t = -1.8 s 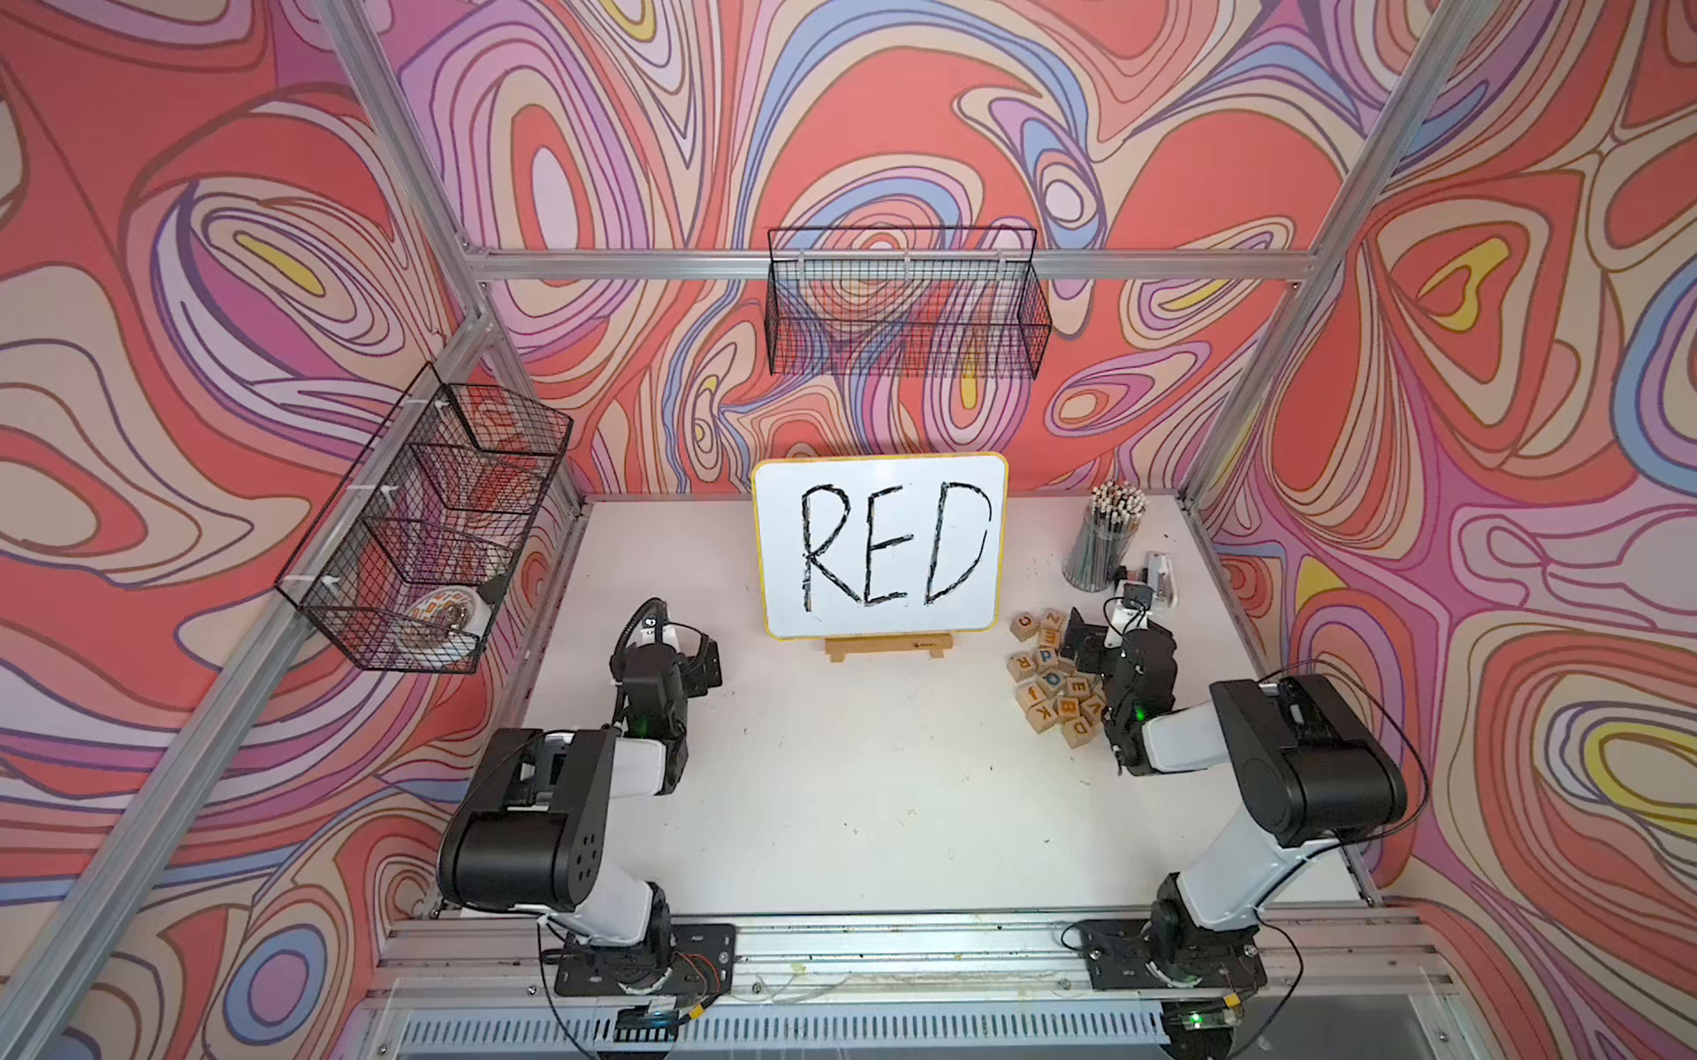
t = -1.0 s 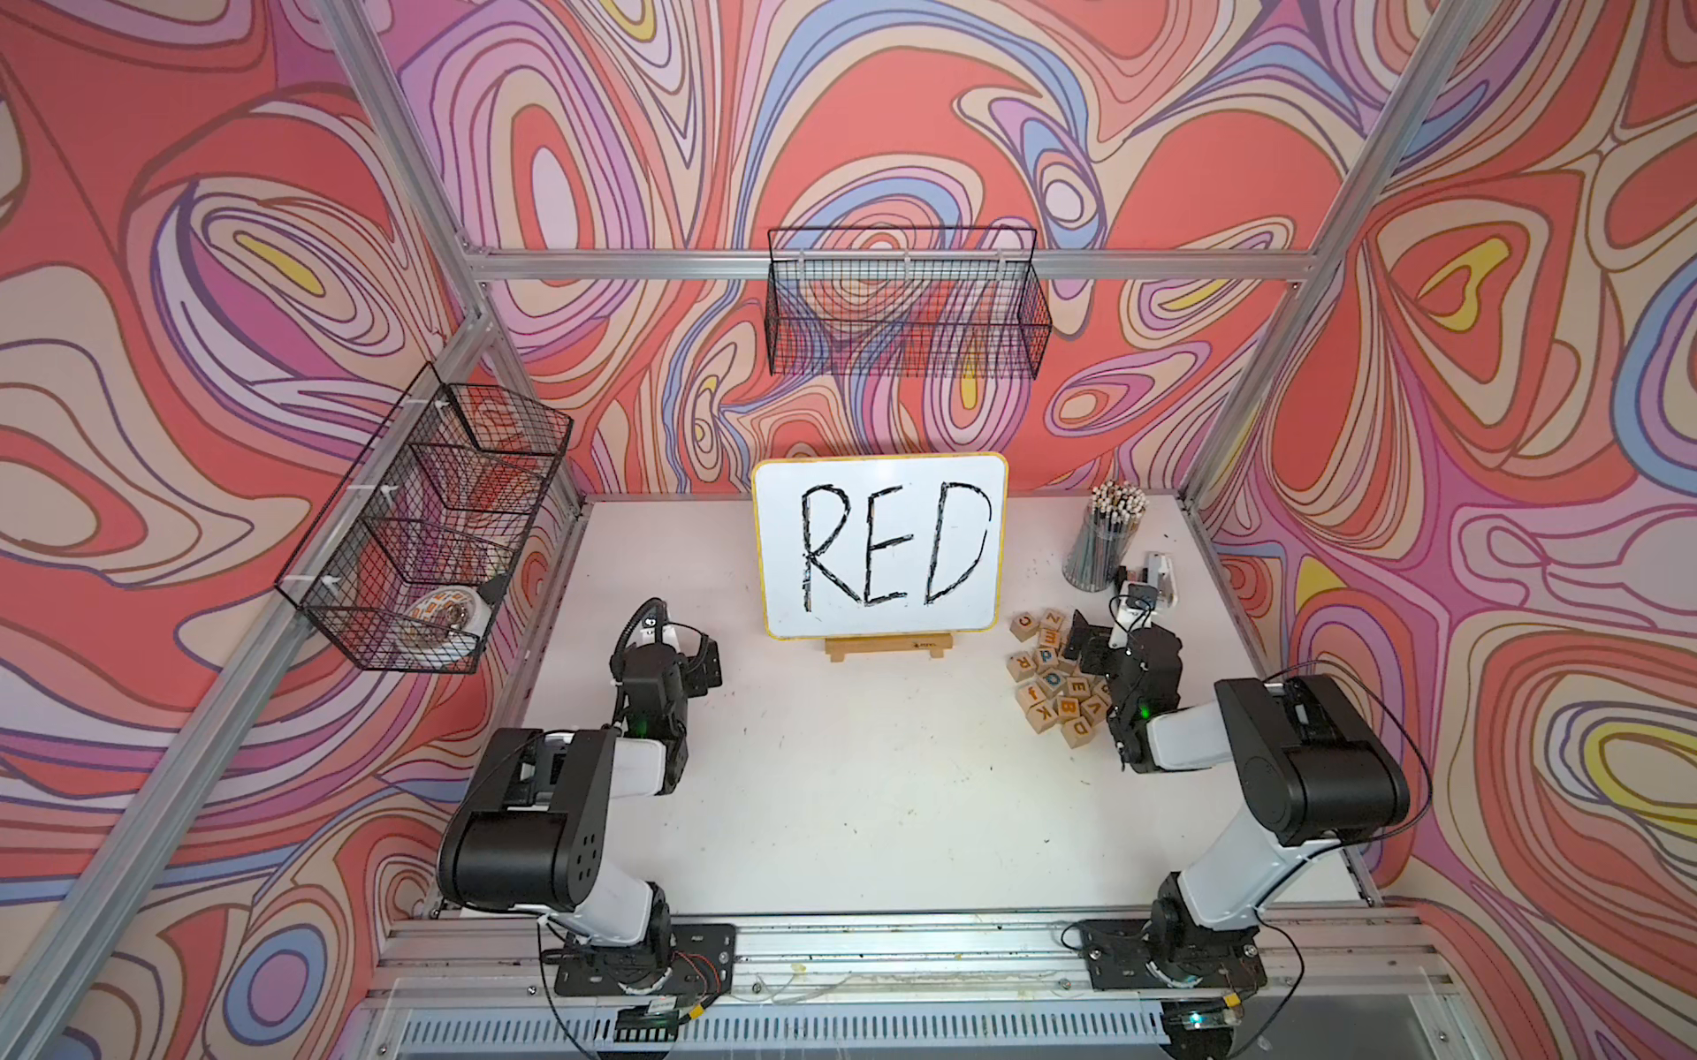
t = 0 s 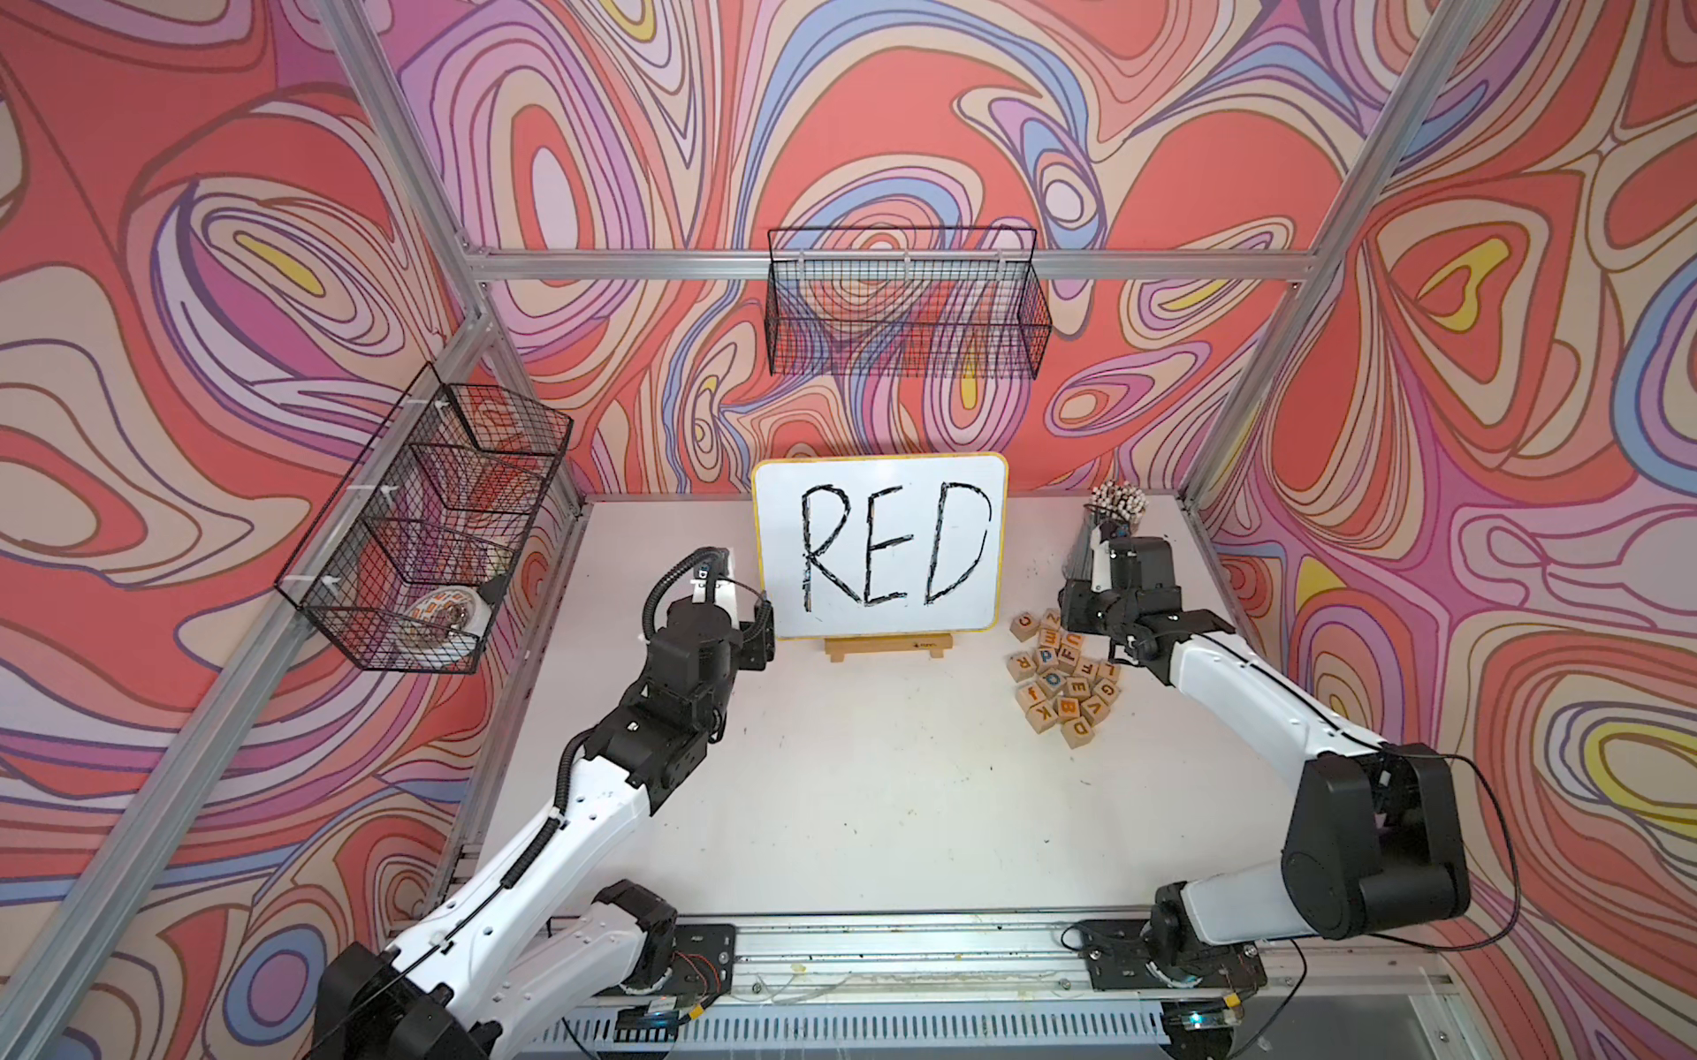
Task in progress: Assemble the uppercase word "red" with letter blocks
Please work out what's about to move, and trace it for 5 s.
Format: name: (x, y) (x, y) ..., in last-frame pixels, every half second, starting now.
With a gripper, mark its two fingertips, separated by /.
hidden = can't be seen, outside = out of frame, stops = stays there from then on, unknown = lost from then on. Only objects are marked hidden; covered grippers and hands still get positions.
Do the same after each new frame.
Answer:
left gripper: (711, 607)/(766, 604) (756, 644)/(798, 657) (785, 655)/(825, 676) (794, 660)/(833, 682) (801, 665)/(841, 686) (801, 665)/(841, 686) (799, 667)/(839, 688) (791, 666)/(829, 689) (781, 667)/(816, 691) (762, 691)/(798, 715) (750, 710)/(788, 733)
right gripper: (1066, 591)/(1116, 591) (1029, 644)/(1058, 620) (1018, 662)/(1029, 633) (1017, 665)/(1024, 638) (1015, 670)/(1020, 644) (1015, 675)/(1018, 653) (1014, 676)/(1015, 655) (972, 683)/(963, 665) (868, 742)/(853, 728) (836, 749)/(820, 736) (821, 745)/(805, 732)

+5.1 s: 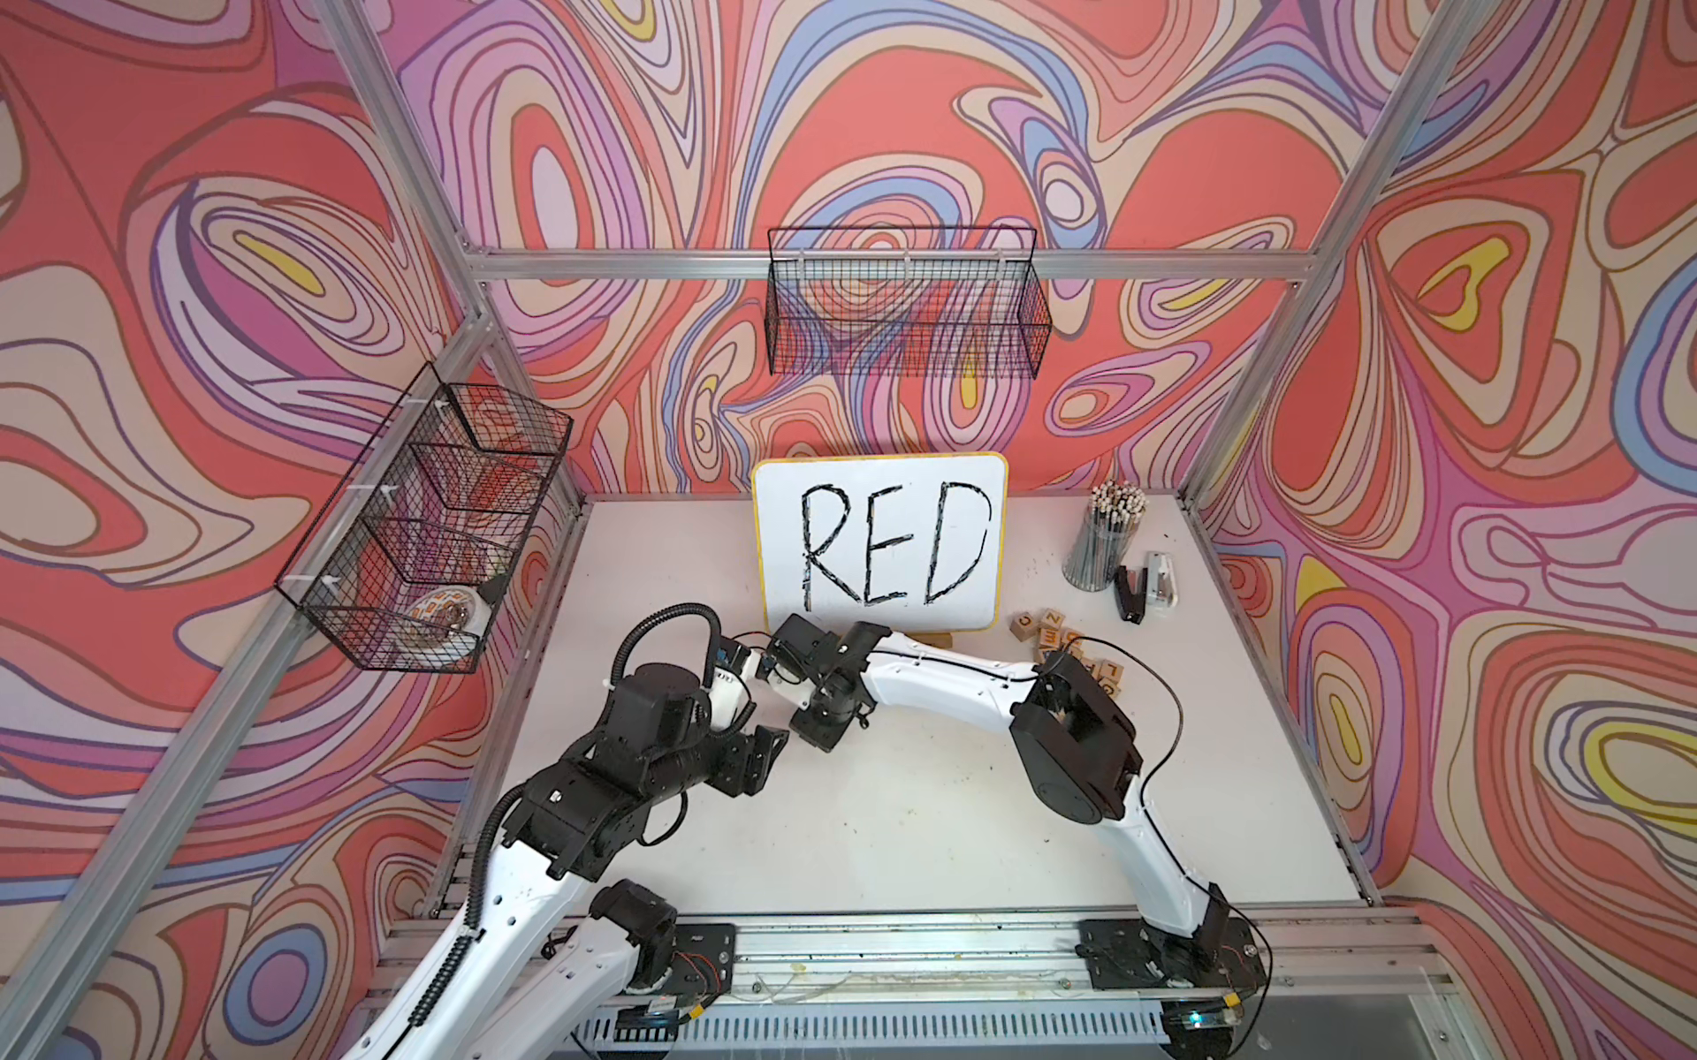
right gripper: (819, 745)/(803, 731) (824, 738)/(803, 716) (820, 716)/(806, 685) (836, 731)/(802, 711) (842, 741)/(796, 725) (842, 740)/(794, 728) (841, 731)/(801, 729) stops

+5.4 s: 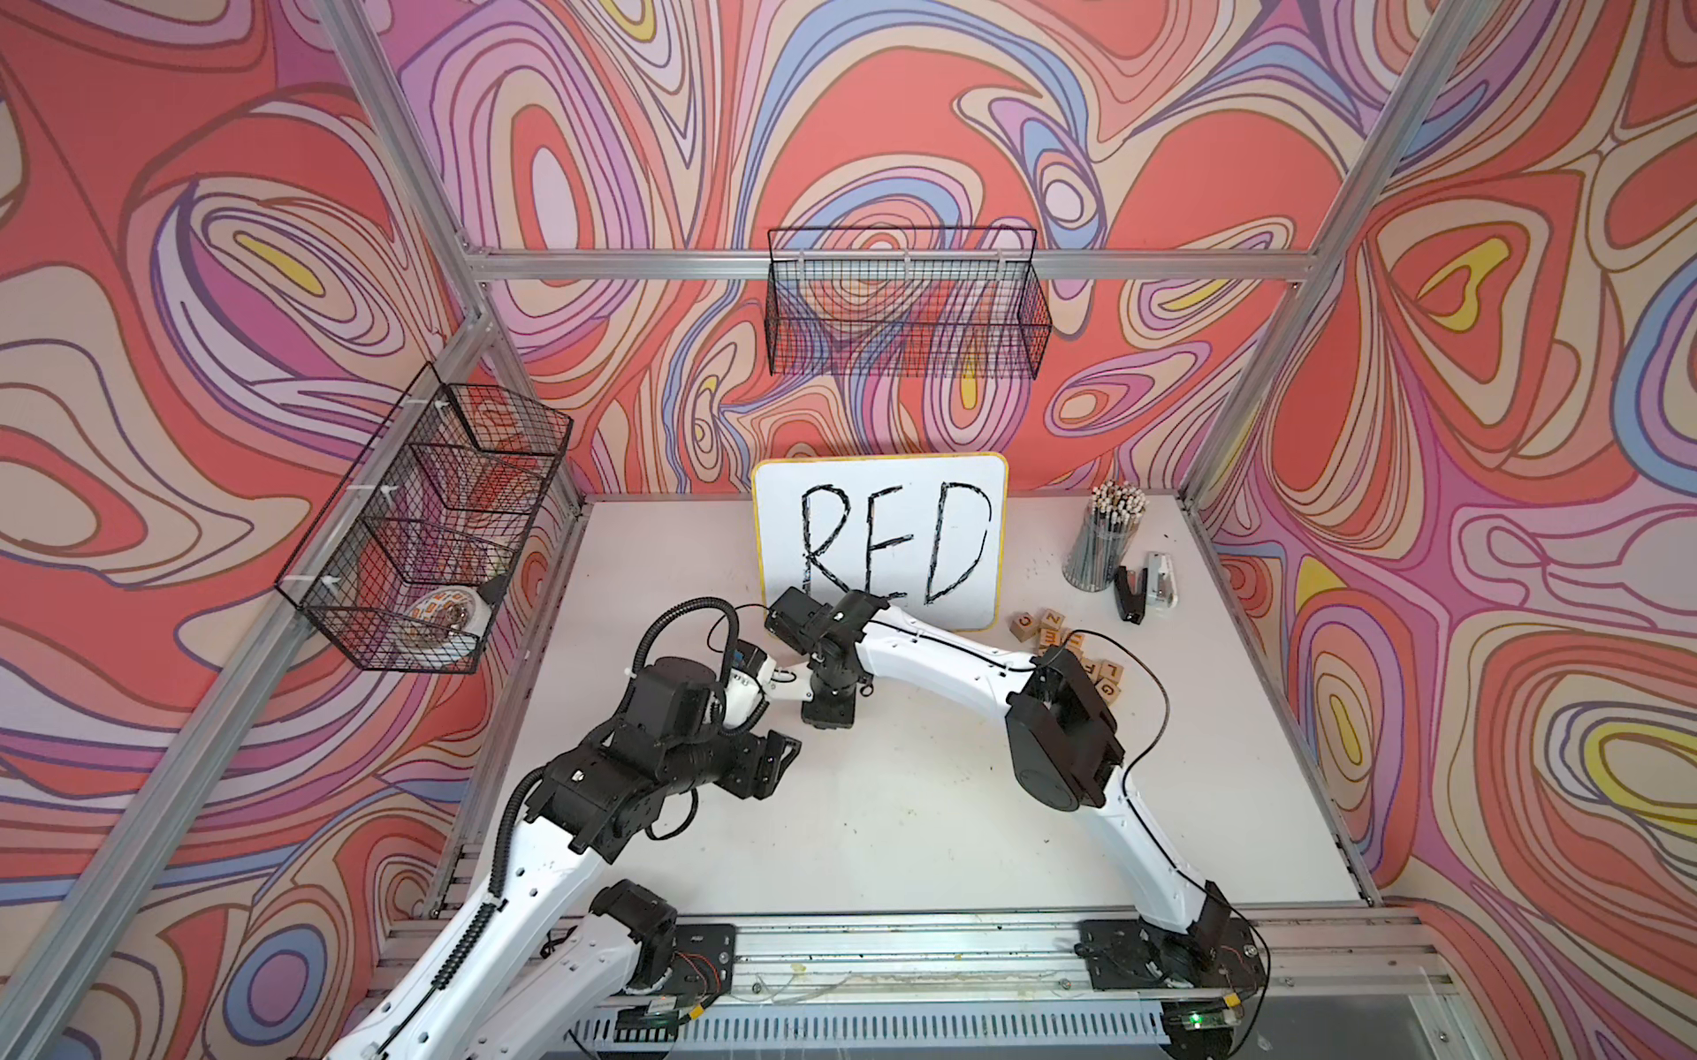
left gripper: (766, 708)/(801, 745) (766, 708)/(801, 745) (766, 708)/(801, 745) (765, 708)/(801, 745) (764, 708)/(801, 745) (765, 708)/(802, 746) (773, 700)/(811, 740) (803, 677)/(840, 715) stops
right gripper: (833, 726)/(811, 723) (833, 726)/(811, 723) (838, 728)/(808, 725) (842, 725)/(805, 722) (849, 714)/(808, 705) (901, 698)/(863, 673) (998, 661)/(978, 621) (1052, 659)/(1046, 617) (1070, 675)/(1067, 635) (1071, 689)/(1069, 649) (1071, 694)/(1069, 660)

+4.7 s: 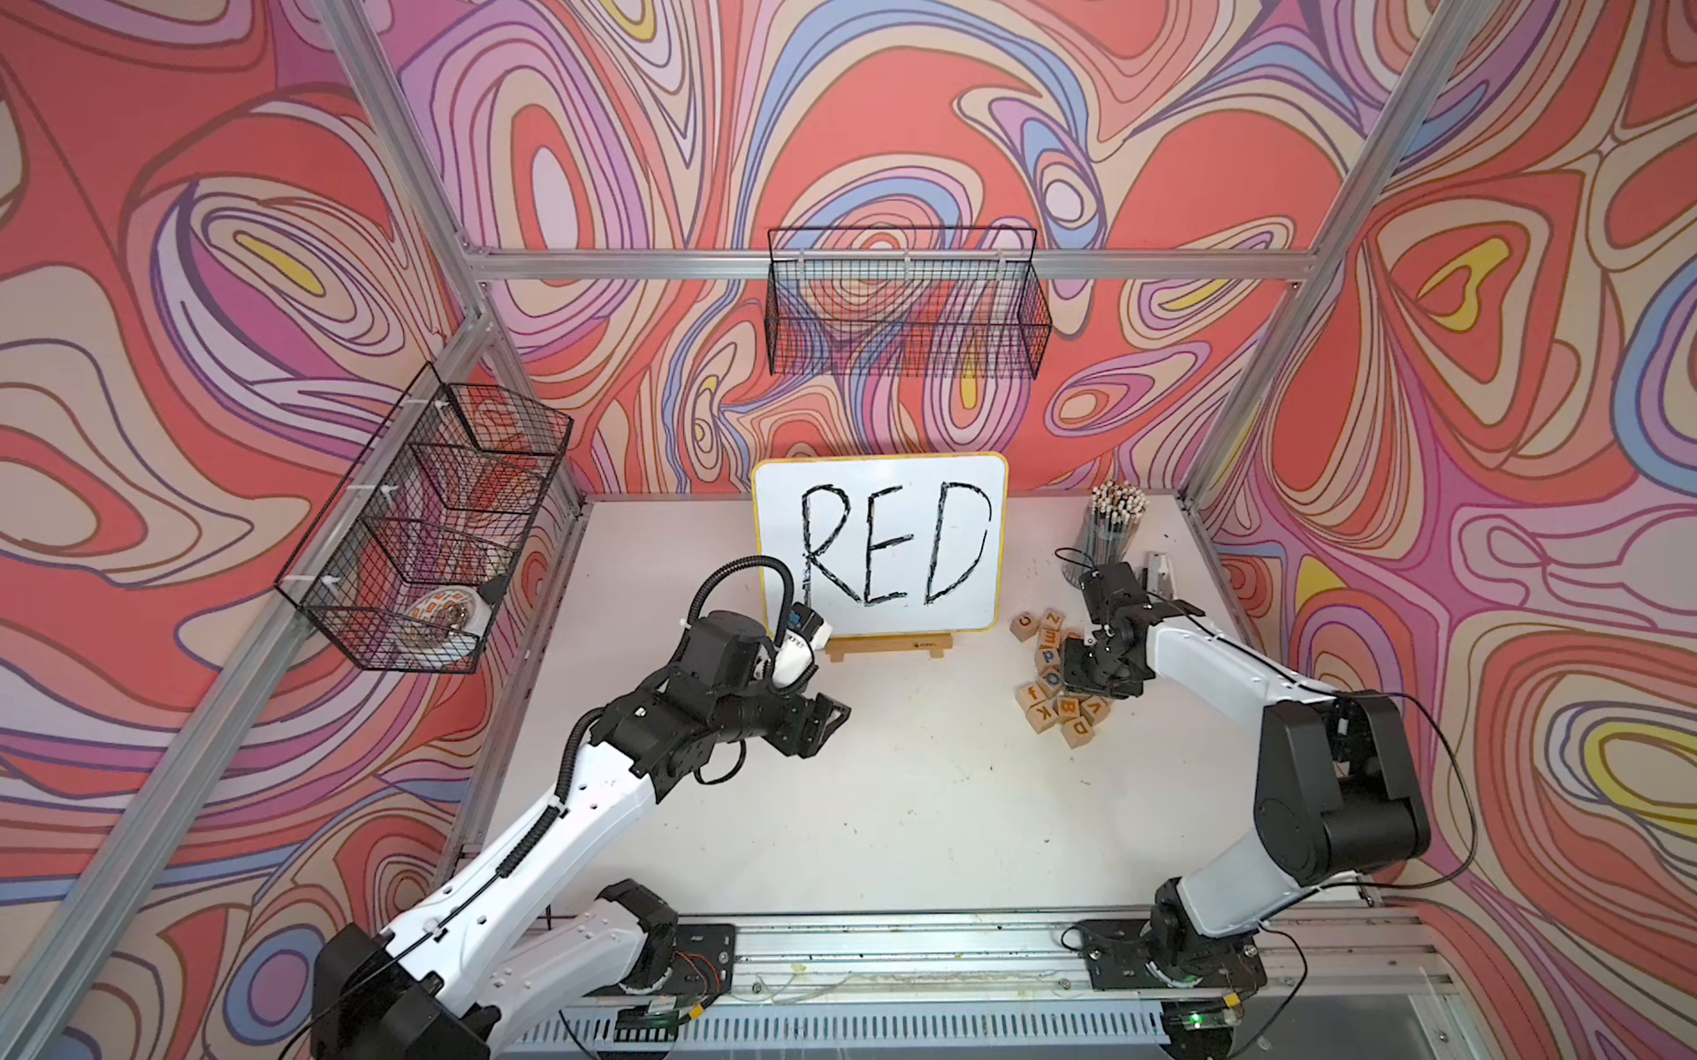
right gripper: (1071, 694)/(1069, 655) (1071, 694)/(1069, 665) (1069, 692)/(1066, 670) (1025, 695)/(1017, 678) (982, 699)/(969, 685) (939, 702)/(920, 692) (919, 722)/(900, 715) (912, 728)/(891, 723) (901, 726)/(880, 723) stops

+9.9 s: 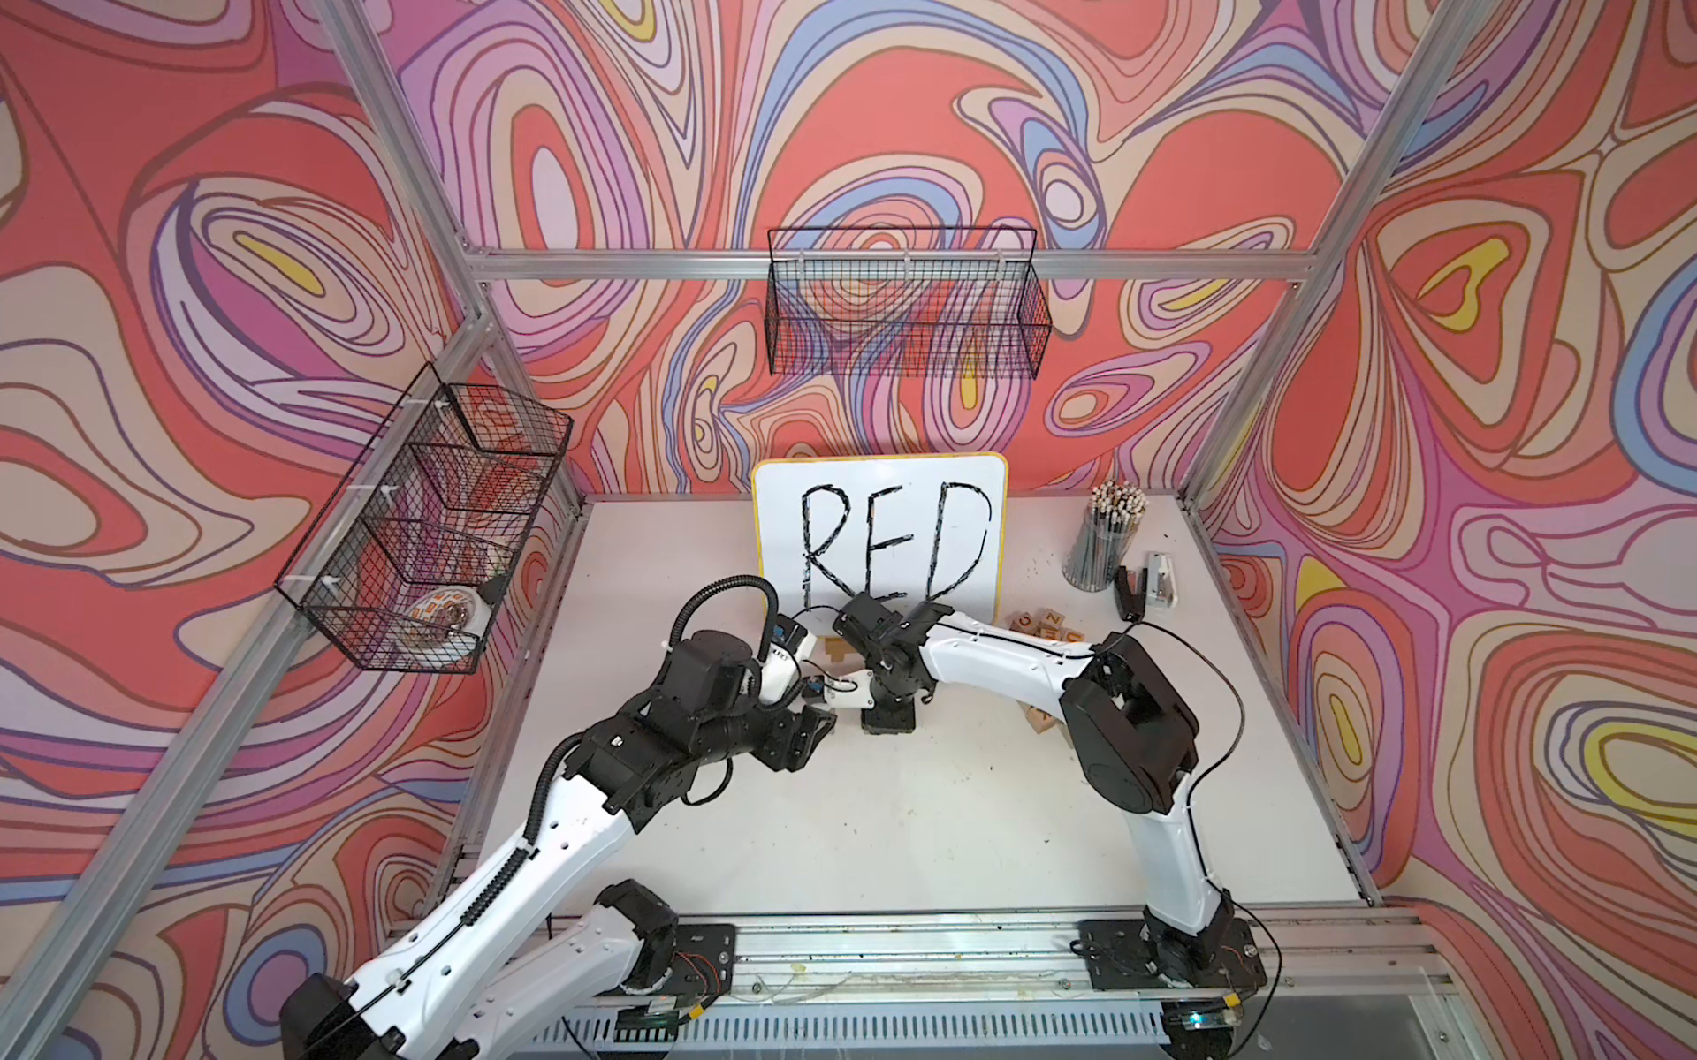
left gripper: (801, 686)/(835, 721) (801, 686)/(835, 721) (799, 686)/(834, 721) (800, 686)/(834, 721) (807, 683)/(838, 717) (827, 666)/(853, 699) stops
right gripper: (894, 729)/(862, 726) (900, 727)/(864, 722) (915, 719)/(876, 705) (958, 704)/(928, 675) (1015, 680)/(1006, 640) (1051, 686)/(1051, 645) (1074, 700)/(1078, 659) (1078, 715)/(1081, 676) (1073, 730)/(1072, 690) stops

